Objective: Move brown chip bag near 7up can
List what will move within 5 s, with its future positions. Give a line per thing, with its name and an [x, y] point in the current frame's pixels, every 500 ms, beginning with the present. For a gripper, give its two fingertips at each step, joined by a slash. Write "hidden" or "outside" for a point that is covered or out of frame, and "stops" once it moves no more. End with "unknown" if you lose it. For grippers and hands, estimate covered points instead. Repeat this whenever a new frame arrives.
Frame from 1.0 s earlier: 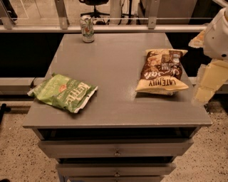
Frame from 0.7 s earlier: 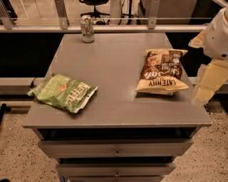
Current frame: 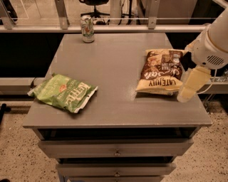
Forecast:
brown chip bag: [162, 72] [162, 72] [162, 73] [164, 71] [167, 66] [176, 53] [172, 51] [145, 39] [125, 34] [116, 34] [108, 34]
robot gripper: [181, 100]/[182, 53] [171, 97]/[174, 58] [162, 95]/[168, 63] [161, 88]/[166, 66] [164, 76]/[167, 68] [174, 61]/[175, 54] [170, 58]/[171, 51] [143, 45]/[145, 39] [124, 38]/[125, 33] [115, 38]/[116, 33] [107, 37]/[108, 32]

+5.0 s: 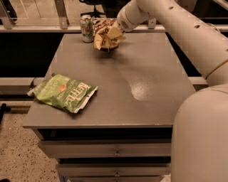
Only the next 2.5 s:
robot gripper: [107, 37]/[108, 32] [104, 38]/[105, 33] [104, 38]/[105, 32] [106, 38]/[108, 29] [112, 38]/[117, 26] [118, 39]/[127, 24]

